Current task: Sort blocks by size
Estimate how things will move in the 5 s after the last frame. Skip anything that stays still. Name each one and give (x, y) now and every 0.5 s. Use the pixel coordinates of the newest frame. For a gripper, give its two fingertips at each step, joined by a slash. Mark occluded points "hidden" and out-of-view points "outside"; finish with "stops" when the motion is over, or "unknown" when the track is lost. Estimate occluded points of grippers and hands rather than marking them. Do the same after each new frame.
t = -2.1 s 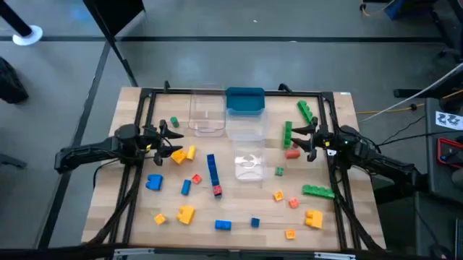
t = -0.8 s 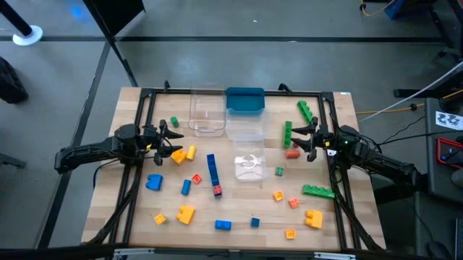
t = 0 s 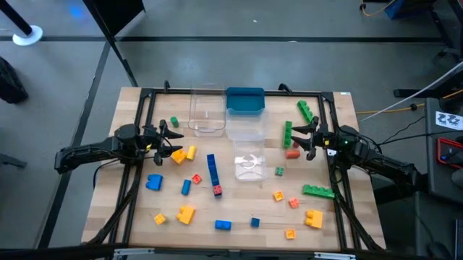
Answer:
long green brick: (305, 111) (305, 111) (305, 111) (305, 111) (305, 111) (305, 111) (307, 113) (307, 112) (306, 110) (296, 102) (275, 90)
robot's right gripper: (290, 137)/(291, 129) (294, 123)/(298, 116) (299, 103)/(307, 99) (299, 103)/(307, 99) (302, 109)/(309, 105) (303, 111)/(310, 107) (305, 109)/(308, 107) (305, 109)/(308, 107) (307, 108)/(307, 108) (302, 95)/(302, 95) (272, 83)/(272, 83)

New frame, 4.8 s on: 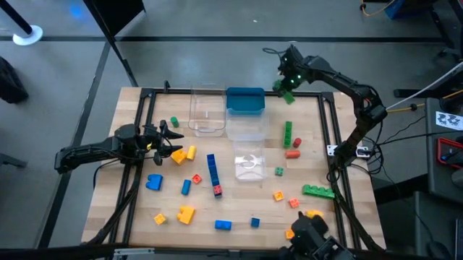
long green brick: (284, 92) (263, 90) (253, 95) (250, 95) (246, 99) (242, 103) stops
robot's left gripper: (184, 138)/(183, 147) (184, 138)/(183, 147) (184, 138)/(183, 147) (184, 138)/(183, 147) (180, 123)/(182, 131) (171, 113)/(177, 119) (166, 121)/(174, 125) (167, 120)/(175, 124) (169, 121)/(177, 124) stops
robot's right gripper: (283, 87)/(283, 87) (260, 85)/(260, 85) (250, 90)/(250, 90) (249, 89)/(249, 88) (251, 88)/(253, 83) (256, 81)/(258, 76) (267, 89)/(268, 84) (273, 105)/(273, 100) (283, 121)/(283, 116) (288, 132)/(290, 128) (286, 138)/(287, 134)

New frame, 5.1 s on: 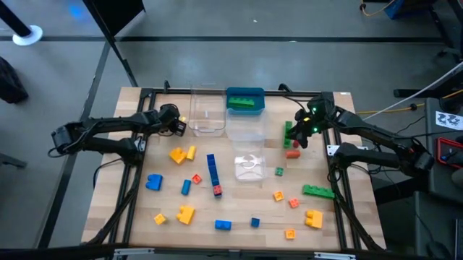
long green brick: (288, 134) (288, 134) (288, 134) (288, 134) (284, 132) (279, 128) stops
green cylinder: hidden (184, 107) (198, 105) hidden (213, 111) (216, 109) (211, 110) (211, 110) (215, 109) (217, 108) (213, 110)
robot's left gripper: (172, 120)/(176, 122) (179, 99)/(184, 101) (198, 107)/(203, 110) (203, 110)/(208, 115) stops
robot's right gripper: (285, 137)/(286, 133) (287, 129)/(289, 125) (289, 120)/(292, 117) (290, 124)/(294, 121) (290, 126)/(295, 124) (287, 126)/(290, 125) (289, 126)/(292, 125) (293, 127)/(295, 126) (294, 131)/(297, 129) (295, 131)/(297, 129) (294, 129)/(300, 124)

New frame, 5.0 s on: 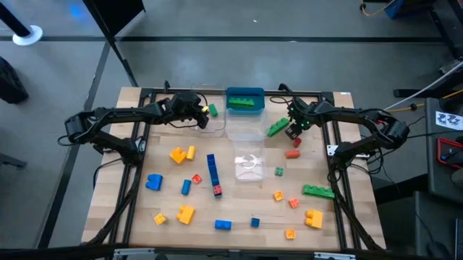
long green brick: (279, 127) (278, 127) (277, 127) (276, 126) (275, 126) (275, 126) (275, 126) (274, 126) (274, 125) (276, 120) (277, 100)
robot's right gripper: (294, 129)/(300, 124) (289, 125)/(295, 120) (283, 120)/(289, 115) (282, 121)/(287, 116) (285, 119)/(290, 114) (281, 118)/(287, 116) (277, 117)/(283, 116) (274, 118)/(280, 118) (274, 116)/(278, 116) (271, 110)/(272, 110) (272, 89)/(273, 88)

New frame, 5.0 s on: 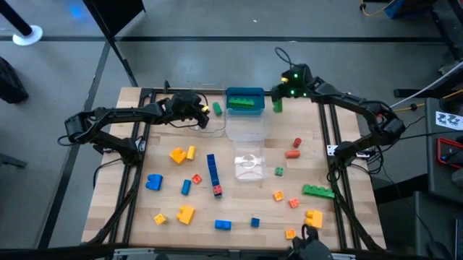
long green brick: (277, 100) (261, 89) (254, 95) (244, 98) (241, 100) stops
robot's left gripper: (205, 107)/(210, 111) (210, 99)/(215, 104) (215, 104)/(218, 111) (198, 135)/(200, 143) (182, 152)/(183, 160) (180, 159)/(180, 167) (178, 154)/(178, 162) (177, 156)/(176, 164) (181, 152)/(182, 160) (183, 150)/(184, 158) (184, 151)/(184, 155)
robot's right gripper: (272, 89)/(273, 88) (256, 82)/(257, 81) (248, 91)/(249, 90) (247, 93)/(250, 87) stops

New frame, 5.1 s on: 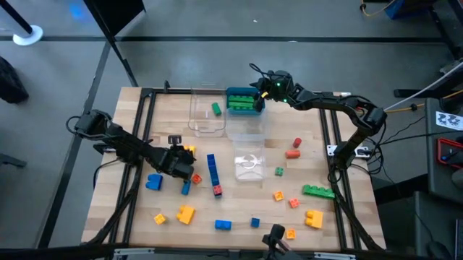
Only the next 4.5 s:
chunky yellow block: (185, 152) hidden hidden (225, 137) (243, 120) (245, 119) (243, 124) (242, 129) stops
robot's left gripper: (185, 151)/(185, 154) (189, 157)/(189, 157) (199, 155)/(199, 155) (230, 128)/(230, 128) (246, 115)/(246, 116) (244, 109)/(247, 115) (240, 112)/(243, 118) (238, 112)/(241, 118) (209, 127)/(211, 133) (192, 142)/(198, 143)
robot's right gripper: (247, 91)/(250, 84) (264, 92)/(268, 85) (286, 105)/(290, 98) (293, 118)/(296, 112) (297, 124)/(301, 117) (298, 125)/(302, 118) (298, 124)/(302, 118) (294, 119)/(297, 112) stops

